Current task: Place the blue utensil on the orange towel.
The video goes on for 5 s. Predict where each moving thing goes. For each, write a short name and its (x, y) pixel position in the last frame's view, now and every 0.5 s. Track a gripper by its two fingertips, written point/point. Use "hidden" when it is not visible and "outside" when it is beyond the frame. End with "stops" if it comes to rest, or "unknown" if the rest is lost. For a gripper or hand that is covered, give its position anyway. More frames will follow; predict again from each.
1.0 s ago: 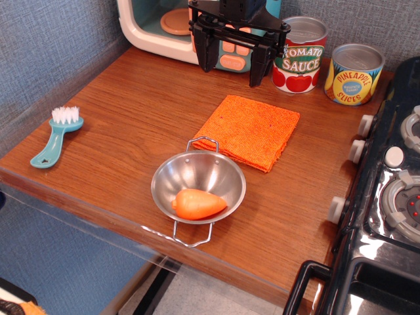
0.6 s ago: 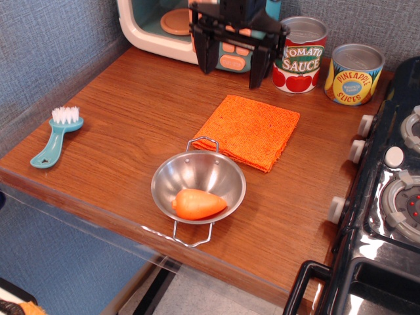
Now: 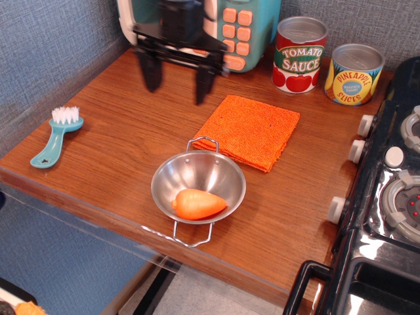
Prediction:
blue brush with white bristles: (58, 136) (58, 136) (58, 136) (57, 135) (57, 134) (83, 108) (125, 72) (211, 74) (237, 91) (241, 109) (239, 121)
black robot gripper: (152, 91)/(199, 104) (97, 111)/(143, 121) (42, 130)/(86, 138) (39, 137)/(76, 143) (36, 144)/(67, 148) (70, 120)/(90, 123) (114, 82)/(135, 86) (198, 86)/(219, 90) (224, 104)/(246, 108) (226, 120)/(251, 126) (217, 121)/(260, 131)

